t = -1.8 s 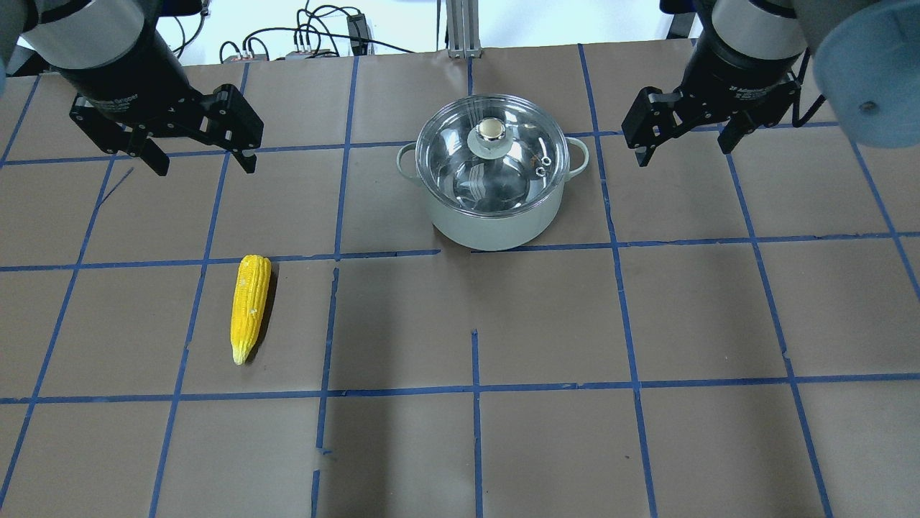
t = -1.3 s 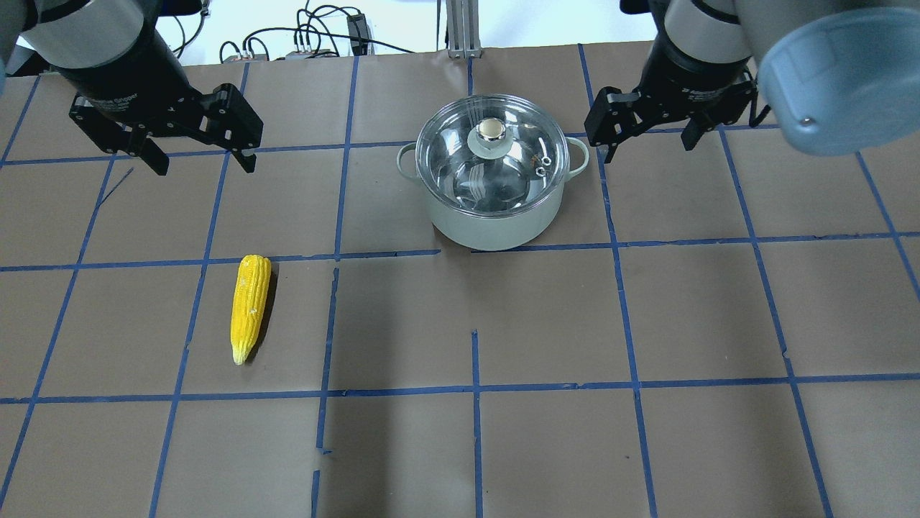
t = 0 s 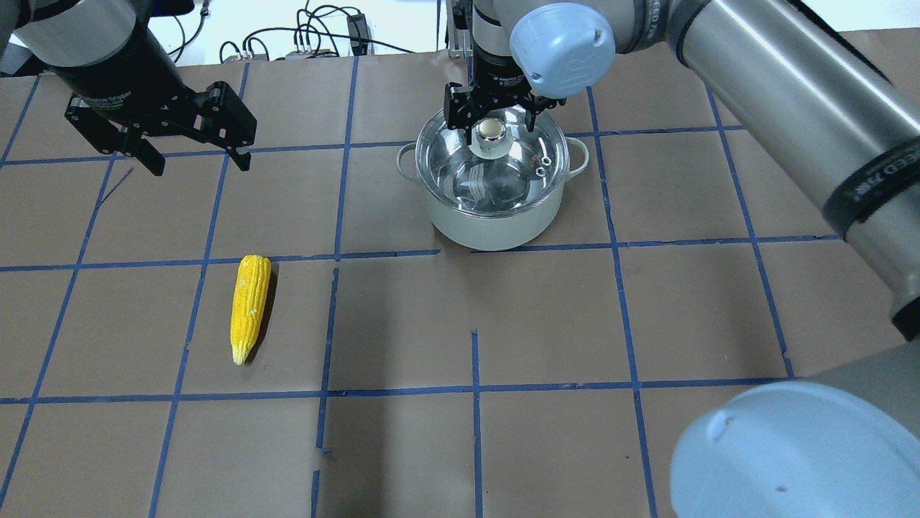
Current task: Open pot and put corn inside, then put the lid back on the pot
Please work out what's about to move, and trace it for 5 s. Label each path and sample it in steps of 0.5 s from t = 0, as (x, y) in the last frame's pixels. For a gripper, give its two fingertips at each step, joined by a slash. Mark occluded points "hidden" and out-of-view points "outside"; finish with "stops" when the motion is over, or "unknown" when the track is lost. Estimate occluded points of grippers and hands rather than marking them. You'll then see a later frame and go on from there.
glass pot lid: (492, 152) (492, 152) (492, 152) (492, 152) (492, 152) (492, 152) (492, 152) (492, 150) (500, 142) (525, 122) (558, 102)
robot's left gripper: (165, 168)/(245, 164) (166, 168)/(245, 163) (167, 168)/(246, 163) (167, 168)/(247, 163) (167, 168)/(246, 164) (168, 168)/(247, 164) (168, 168)/(247, 164) (167, 167)/(247, 163) (169, 170)/(247, 167) (169, 197)/(241, 196) (198, 239)/(258, 243)
robot's right gripper: (470, 143)/(526, 132) (460, 152)/(514, 141) (461, 153)/(514, 142) (459, 147)/(511, 136) (461, 149)/(510, 139) (466, 149)/(507, 140) (475, 148)/(507, 141) (476, 144)/(505, 138) (480, 136)/(510, 129) (500, 118)/(530, 113) (543, 88)/(574, 82)

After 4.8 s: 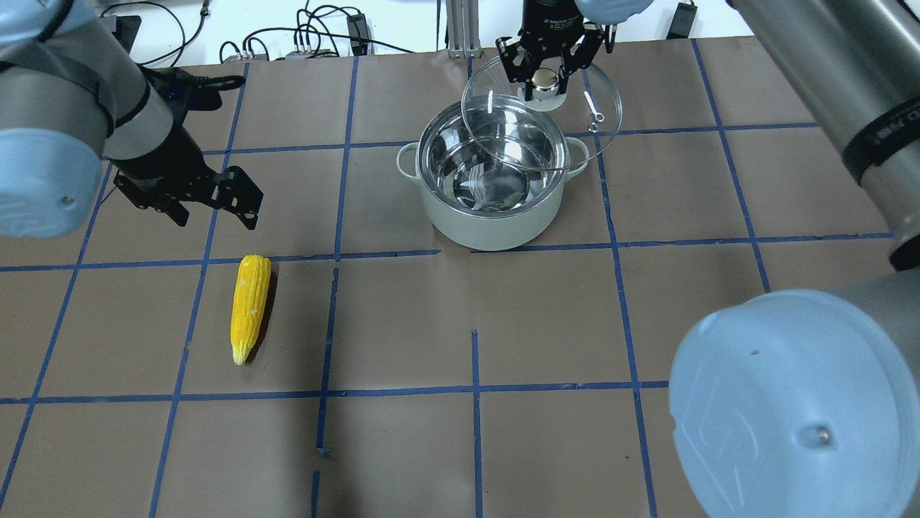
glass pot lid: (542, 109) (589, 88) (635, 67) (673, 53) (684, 53) stops
yellow corn cob: (250, 307) (250, 307) (250, 307) (251, 307) (253, 299) (262, 275) (311, 206) (379, 154) (438, 138) (473, 141) (485, 157)
robot's left gripper: (187, 220)/(251, 222) (211, 269)/(265, 275) (225, 282)/(274, 288) (236, 287)/(275, 293) (250, 284)/(269, 285) (264, 246)/(280, 245) (301, 191)/(318, 189) (371, 133)/(389, 131) (437, 113)/(454, 112) (473, 121)/(489, 121) (473, 133)/(500, 134)
robot's right gripper: (528, 99)/(558, 94) (577, 62)/(610, 57) (627, 47)/(660, 41) (662, 40)/(695, 36) (678, 42)/(712, 38) stops

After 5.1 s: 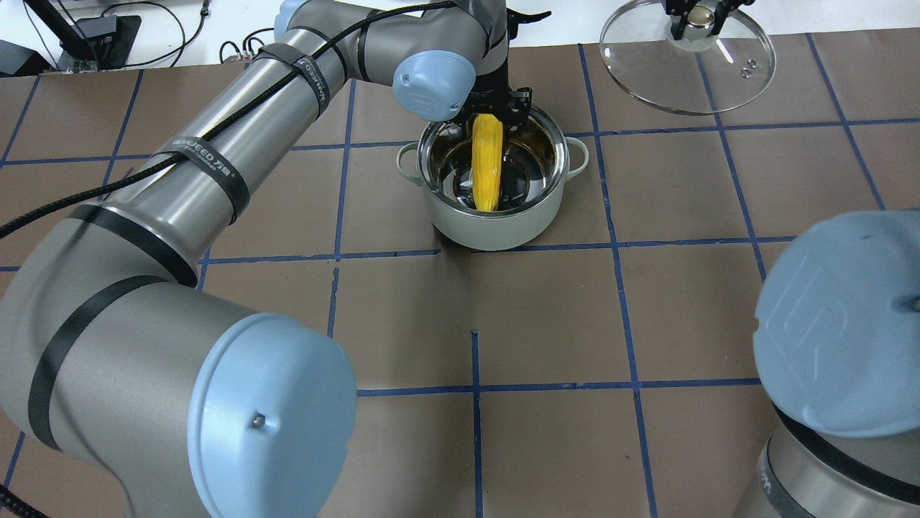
glass pot lid: (687, 53) (678, 51) (628, 57) (567, 83) (538, 126) (531, 146) (523, 152) (514, 156) (505, 159) stops
robot's left gripper: (468, 132)/(502, 134) (443, 116)/(496, 118) (351, 102)/(412, 103) (249, 146)/(317, 142) (207, 153)/(281, 151) (191, 148)/(267, 146) (188, 150)/(263, 147) (186, 145)/(262, 143) (188, 151)/(264, 149) stops
robot's right gripper: (676, 41)/(710, 38) (669, 38)/(703, 34) (612, 42)/(646, 37) (532, 84)/(564, 78) (519, 123)/(549, 117) (518, 137)/(549, 132) (507, 143)/(537, 138) (497, 149)/(528, 144) (488, 153)/(518, 148) stops

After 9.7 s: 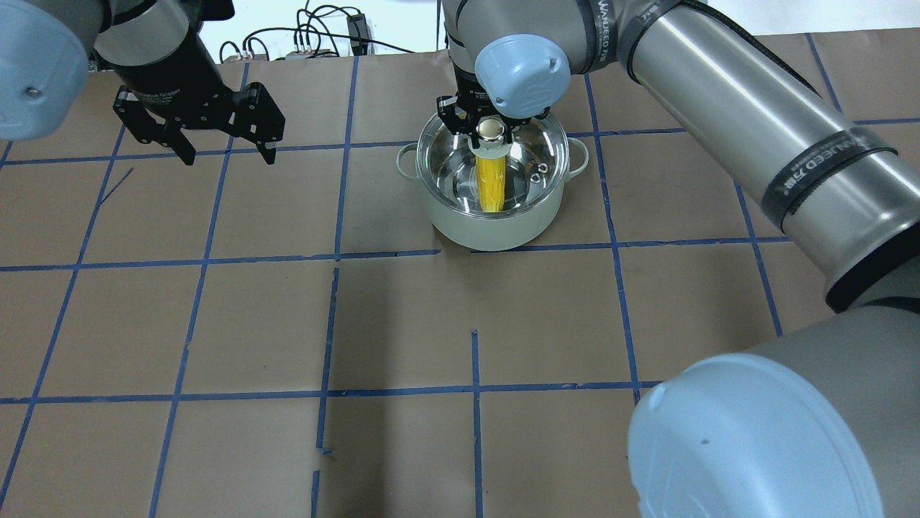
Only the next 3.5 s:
robot's right gripper: (475, 147)/(505, 144) (480, 133)/(511, 130) (515, 93)/(574, 90) (586, 93)/(649, 91) (635, 156)/(705, 153) (643, 188)/(716, 185) (647, 183)/(722, 179) (655, 151)/(735, 146)

